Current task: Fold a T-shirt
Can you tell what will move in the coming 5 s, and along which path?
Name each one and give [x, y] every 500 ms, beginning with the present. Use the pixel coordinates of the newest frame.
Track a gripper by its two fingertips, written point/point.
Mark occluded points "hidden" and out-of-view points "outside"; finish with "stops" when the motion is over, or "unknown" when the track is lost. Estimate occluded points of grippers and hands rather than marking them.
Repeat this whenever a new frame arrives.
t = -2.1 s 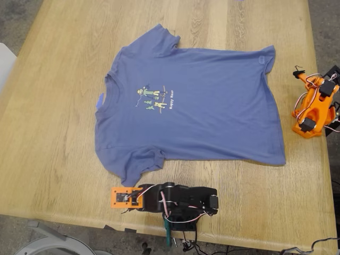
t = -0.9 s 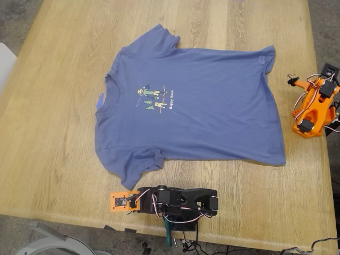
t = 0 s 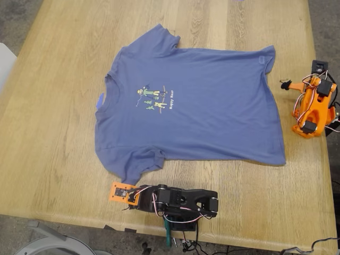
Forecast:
left gripper: [128, 208]/[131, 201] [120, 199]/[127, 192] [109, 196]/[124, 185] [109, 188]/[124, 176] [103, 174]/[116, 157] [101, 157]/[115, 140] [97, 142]/[113, 125] [91, 137]/[108, 121] [86, 134]/[104, 120] [85, 131]/[105, 117] [87, 130]/[108, 116]
right gripper: [282, 84]/[308, 79] [301, 82]/[312, 77] [309, 69]/[316, 70] [297, 61]/[311, 63] [281, 53]/[296, 51] [260, 61]/[270, 53] [237, 74]/[244, 62] [220, 87]/[224, 74] [210, 98]/[212, 84] [204, 105]/[205, 92] [202, 109]/[203, 96]

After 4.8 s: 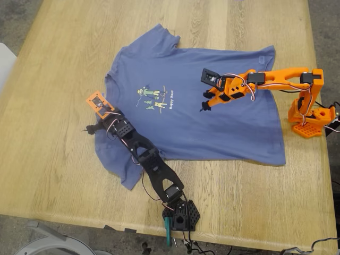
left gripper: [87, 130]/[107, 116] [89, 131]/[109, 117] [92, 133]/[110, 119] [99, 128]/[109, 120] [103, 126]/[108, 121] [104, 126]/[109, 121] [107, 124]/[111, 120] [113, 120]/[116, 116] [119, 112]/[122, 109] [126, 104]/[129, 101] [143, 96]/[146, 94]
right gripper: [202, 108]/[203, 95] [201, 111]/[202, 97] [201, 117]/[201, 104] [200, 121]/[200, 108] [199, 125]/[199, 112] [196, 129]/[197, 115] [193, 130]/[194, 117] [188, 124]/[188, 118] [187, 123]/[188, 118] [185, 122]/[186, 117] [185, 109]/[185, 105]

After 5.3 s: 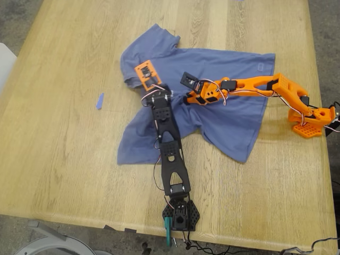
blue T-shirt: [191, 97] [195, 94] [199, 90] [203, 88] [208, 86] [211, 86] stops
left gripper: [153, 91]/[157, 90] [175, 89]/[179, 88] [197, 88]/[201, 88] [217, 94]/[222, 95] [238, 100]/[242, 101] [241, 106]/[245, 107] [240, 110]/[244, 112] [243, 114]/[249, 118] [245, 119]/[256, 126] [243, 118]/[256, 127] [242, 116]/[253, 125]
right gripper: [184, 101]/[185, 97] [188, 90]/[189, 85] [192, 79]/[193, 75] [197, 75]/[197, 71] [202, 71]/[202, 68] [206, 71]/[206, 67] [208, 71]/[208, 67] stops

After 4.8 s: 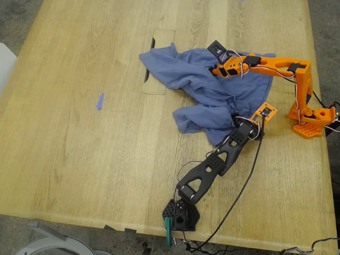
blue T-shirt: [212, 88] [212, 87] [211, 86] [210, 85] [207, 83] [204, 81] [201, 79] [200, 76] [199, 74] [197, 72] [197, 68]
left gripper: [242, 116]/[255, 126] [241, 116]/[250, 123] [239, 112]/[242, 114] [234, 108]/[238, 110] [227, 102]/[230, 104] [219, 96]/[223, 97] [213, 88]/[218, 89] [212, 80]/[216, 81] [207, 72]/[212, 73] [202, 64]/[207, 65] [199, 59]/[204, 60]
right gripper: [209, 71]/[209, 67] [209, 71]/[209, 67] [209, 71]/[209, 67] [209, 70]/[209, 66] [209, 68]/[209, 64] [209, 65]/[210, 61] [208, 61]/[209, 56] [206, 56]/[207, 51] [205, 46]/[207, 41] [206, 34]/[208, 29] [210, 24]/[213, 19]

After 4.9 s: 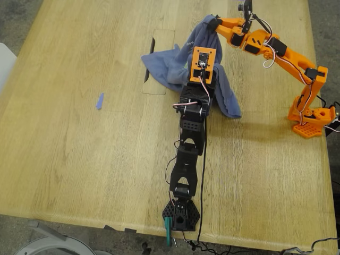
blue T-shirt: [197, 68] [198, 67] [205, 65] [216, 66] [227, 67] [237, 70] [245, 80] [253, 87] [248, 95] [234, 106] [228, 110]
left gripper: [200, 60]/[205, 61] [194, 57]/[199, 57] [192, 56]/[197, 56] [196, 57]/[202, 58] [200, 58]/[206, 60] [207, 61]/[213, 63] [220, 69]/[226, 72] [232, 79]/[238, 83] [228, 85]/[235, 89] [213, 88]/[219, 90] [206, 93]/[212, 95]
right gripper: [209, 25]/[211, 20] [214, 20]/[217, 14] [221, 13]/[225, 7] [235, 13]/[240, 7] [249, 12]/[254, 7] [263, 15]/[268, 9] [273, 25]/[278, 18] [278, 32]/[282, 25] [272, 44]/[274, 36] [259, 59]/[260, 52] [250, 62]/[251, 54]

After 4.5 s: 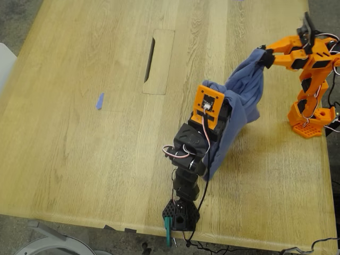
blue T-shirt: [234, 106] [228, 110] [222, 114] [215, 117] [209, 117] [205, 118] [202, 120] [201, 120] stops
left gripper: [213, 88]/[219, 90] [206, 93]/[212, 95] [199, 98]/[205, 99] [193, 101]/[198, 103] [185, 104]/[190, 104] [179, 107]/[184, 107] [174, 109]/[179, 108] [170, 107]/[175, 107] [163, 106]/[167, 105] [158, 105]/[163, 104] [153, 104]/[158, 103]
right gripper: [259, 59]/[260, 52] [250, 62]/[251, 54] [240, 64]/[242, 56] [229, 64]/[231, 58] [216, 65]/[217, 59] [213, 66]/[214, 60] [214, 71]/[215, 65] [220, 72]/[220, 66] [210, 70]/[210, 65] [206, 69]/[206, 64] [201, 68]/[201, 63]

